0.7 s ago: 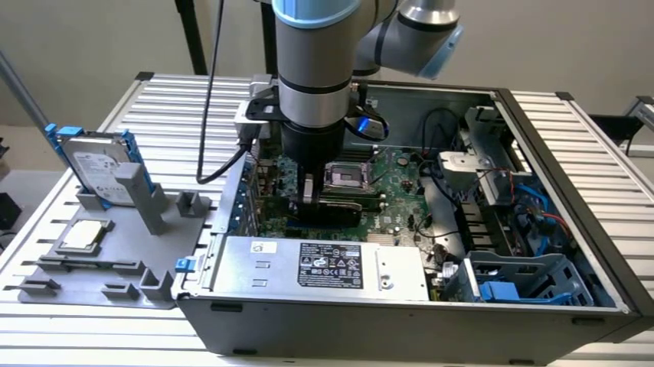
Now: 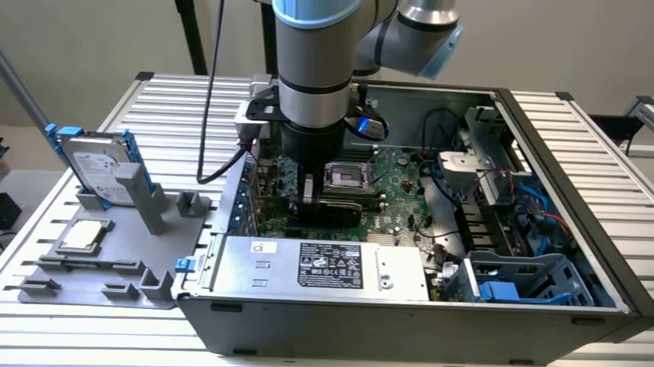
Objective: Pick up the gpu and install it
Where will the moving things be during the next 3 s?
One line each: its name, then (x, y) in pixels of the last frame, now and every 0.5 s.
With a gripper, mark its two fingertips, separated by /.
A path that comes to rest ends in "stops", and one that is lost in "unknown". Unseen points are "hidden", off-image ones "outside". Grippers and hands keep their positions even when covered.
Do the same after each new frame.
gripper: (312, 207)/(311, 216) (312, 207)/(311, 216) (312, 205)/(311, 218) (312, 202)/(311, 215) (312, 194)/(311, 207) (312, 191)/(311, 200) (311, 195)/(311, 195)

